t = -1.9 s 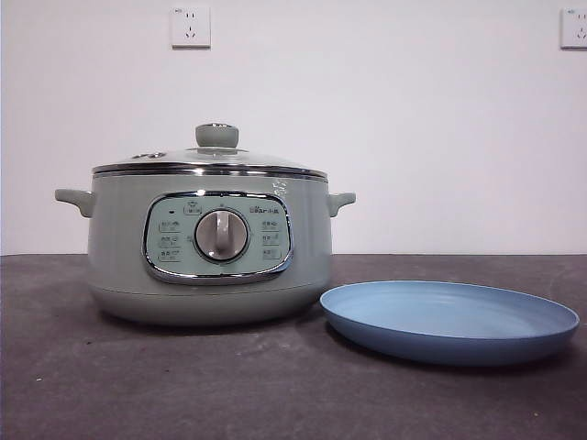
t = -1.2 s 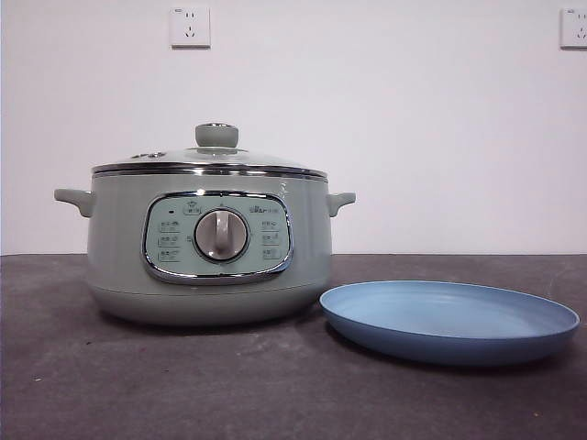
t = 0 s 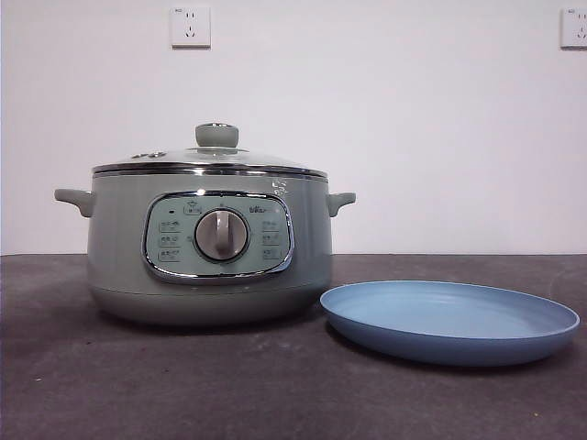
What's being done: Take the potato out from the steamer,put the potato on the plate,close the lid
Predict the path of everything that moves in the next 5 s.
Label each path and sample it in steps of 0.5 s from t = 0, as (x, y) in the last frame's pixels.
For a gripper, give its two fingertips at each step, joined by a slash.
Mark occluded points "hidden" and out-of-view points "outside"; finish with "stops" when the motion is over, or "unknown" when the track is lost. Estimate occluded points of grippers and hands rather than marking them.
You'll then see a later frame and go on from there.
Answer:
glass steamer lid: (211, 158) (211, 158) (211, 158) (211, 158) (211, 158) (211, 158) (211, 158) (211, 158) (194, 117) (108, 4) hidden
left gripper: outside outside outside outside (126, 42)/(177, 23) (183, 113)/(234, 90) (197, 148)/(248, 137) (201, 147)/(243, 141) (183, 99)/(222, 93) outside outside
right gripper: outside outside outside outside outside outside (523, 0)/(581, 6) (523, 0)/(581, 7) (511, 0)/(570, 21) (378, 1)/(445, 51) (239, 39)/(311, 89)

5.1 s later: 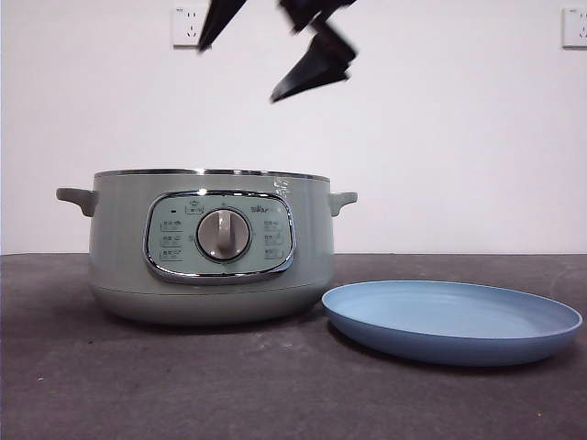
glass steamer lid: hidden hidden hidden hidden hidden hidden (81, 0) (102, 9) (146, 56) (188, 125) (209, 147)
orange-brown potato: hidden hidden hidden (233, 130) (395, 73) (449, 227) (446, 290) (445, 296) stops
left gripper: outside outside outside outside outside outside outside outside outside (178, 106)/(218, 102) (199, 134)/(239, 132)
right gripper: (200, 50)/(272, 100) (173, 168)/(251, 173) (179, 234)/(249, 234) (199, 133)/(259, 135) (358, 81)/(428, 71) (407, 235)/(483, 224) (403, 297)/(479, 286) (398, 293)/(476, 289) (392, 221)/(475, 234) (411, 53)/(496, 87) (440, 23)/(527, 62)

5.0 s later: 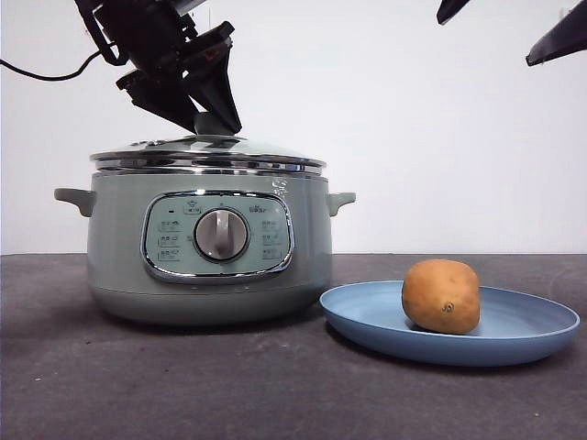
left gripper: (199, 134)/(238, 131) (204, 145)/(242, 142) (196, 123)/(249, 109) (91, 11)/(142, 2) outside outside outside outside outside outside outside
right gripper: (440, 23)/(527, 62) (443, 28)/(530, 66) (449, 41)/(538, 79) (428, 7)/(505, 106) (417, 0)/(474, 66) stops

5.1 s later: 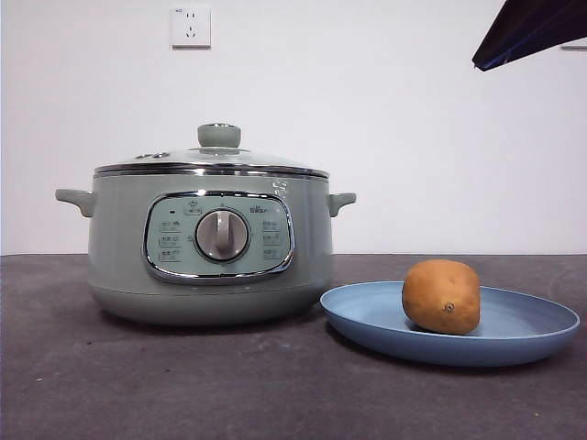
right gripper: (417, 0)/(474, 66) (418, 0)/(475, 65) (463, 0)/(519, 38) outside outside outside outside outside outside outside outside

